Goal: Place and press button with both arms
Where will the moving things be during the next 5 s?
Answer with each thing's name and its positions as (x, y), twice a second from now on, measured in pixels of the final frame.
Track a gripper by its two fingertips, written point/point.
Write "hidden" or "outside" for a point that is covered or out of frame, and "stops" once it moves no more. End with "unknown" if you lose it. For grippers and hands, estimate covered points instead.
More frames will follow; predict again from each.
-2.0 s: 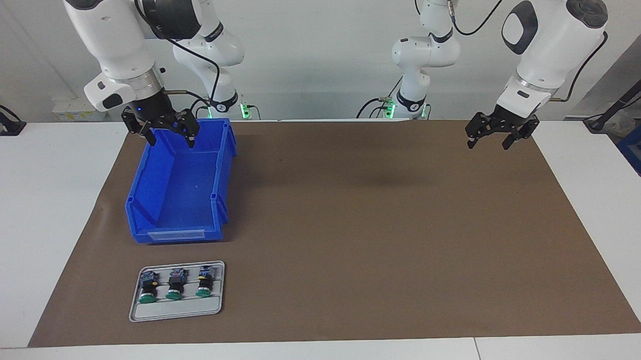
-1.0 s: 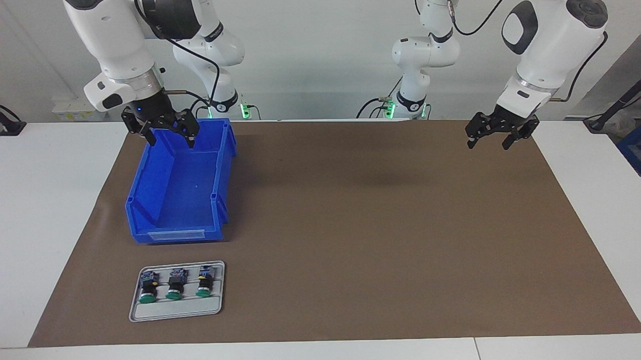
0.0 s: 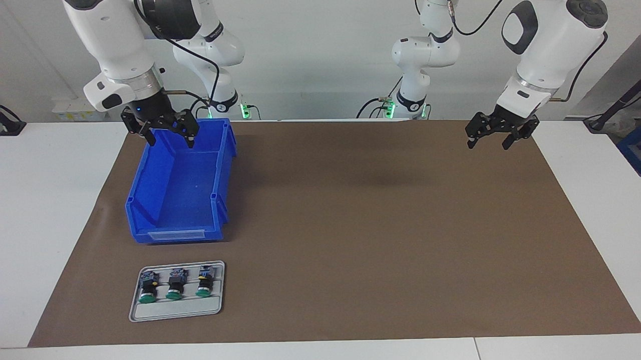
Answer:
green push button: (176, 284) (176, 284) (176, 284) (176, 284) (176, 284) (176, 284) (176, 284) (176, 284) (176, 281) (175, 276) (174, 271)
robot's right gripper: (155, 144)/(190, 146) (153, 151)/(188, 153) (150, 181)/(183, 184) (145, 229)/(177, 230) (148, 259)/(178, 258) (156, 276)/(184, 274) (159, 282)/(186, 280) (163, 282)/(187, 280) (164, 281)/(187, 280) (168, 282)/(183, 281) (161, 274)/(176, 273)

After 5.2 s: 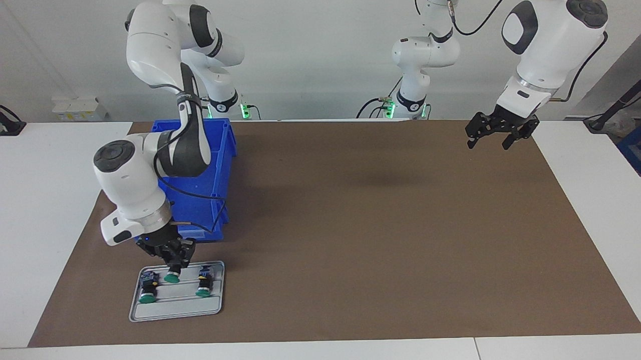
green push button: (173, 268) (223, 255) (287, 228) (330, 209) (348, 210) stops
robot's left gripper: (470, 146)/(503, 147) (470, 146)/(503, 147) (470, 146)/(503, 147) (470, 146)/(503, 147) (470, 146)/(503, 147) (470, 146)/(503, 147) (467, 146)/(500, 147) (468, 146)/(500, 147) (467, 150)/(501, 152) (459, 153)/(493, 159) (443, 161)/(477, 171)
robot's right gripper: (171, 262)/(186, 264) (229, 247)/(240, 253) (291, 222)/(298, 231) (334, 206)/(337, 216) (353, 206)/(354, 216) (350, 208)/(351, 217) (348, 205)/(348, 214) (348, 201)/(347, 215) (345, 192)/(346, 213) (302, 181)/(309, 203) (233, 165)/(247, 187)

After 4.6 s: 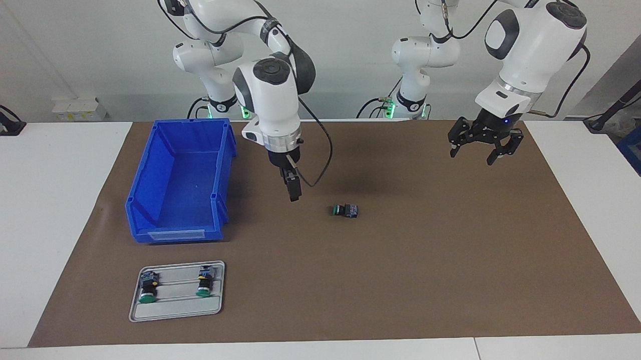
robot's left gripper: (454, 155)/(487, 162) (440, 164)/(474, 174) (426, 179)/(459, 191) (387, 192)/(415, 210) (357, 199)/(374, 221) (340, 193)/(349, 216) (336, 187)/(340, 210) (332, 187)/(335, 209) (331, 191)/(334, 211) (332, 194)/(336, 215) (333, 198)/(338, 219)
robot's right gripper: (287, 177)/(296, 200) (215, 158)/(232, 178) (172, 151)/(202, 160) (153, 139)/(188, 143) stops

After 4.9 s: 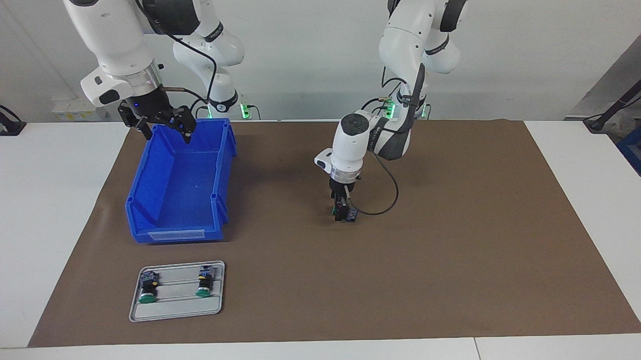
green push button: (345, 213) (345, 213) (345, 212) (347, 212) (354, 213) (364, 212) (391, 208) (393, 204) (383, 199) (373, 200) (364, 200)
robot's left gripper: (333, 198)/(337, 219) (334, 199)/(338, 218) (334, 203)/(337, 216) (337, 207)/(339, 216) (341, 209)/(345, 218) (351, 212)/(359, 223) (375, 203)/(383, 214) (381, 196)/(389, 208) (371, 192)/(379, 204) (362, 194)/(370, 204) (354, 193)/(361, 203)

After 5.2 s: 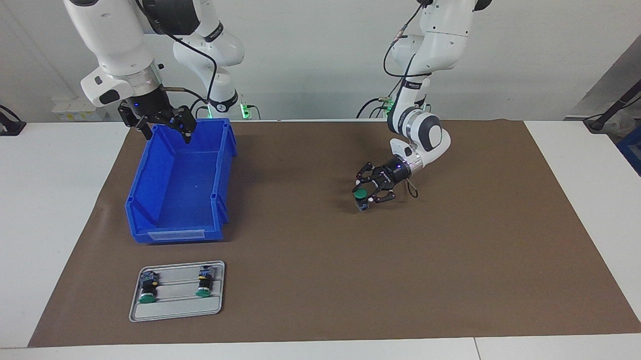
robot's left gripper: (352, 193)/(360, 203) (348, 190)/(355, 200) (347, 185)/(361, 205) (350, 185)/(365, 207) (371, 190)/(387, 211) (389, 182)/(402, 206) (393, 181)/(407, 198) (372, 186)/(381, 191) (370, 192)/(374, 193) (364, 196)/(365, 196) (364, 196)/(364, 196)

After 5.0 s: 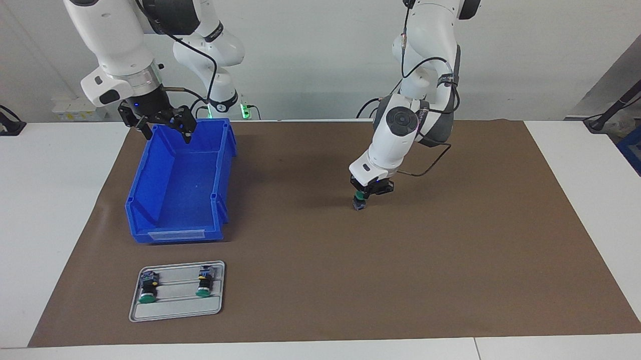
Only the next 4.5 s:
robot's left gripper: (364, 196)/(364, 196) (363, 196)/(364, 196) (390, 197)/(391, 197) (460, 185)/(467, 185) (466, 165)/(500, 165) (475, 159)/(510, 157) stops
robot's right gripper: (152, 137)/(187, 141) (152, 137)/(187, 141) (150, 137)/(185, 141) (158, 138)/(192, 142) (207, 137)/(239, 144) (275, 145)/(301, 158) (316, 160)/(337, 176) (334, 170)/(351, 189) (351, 184)/(367, 202) (355, 192)/(370, 210)

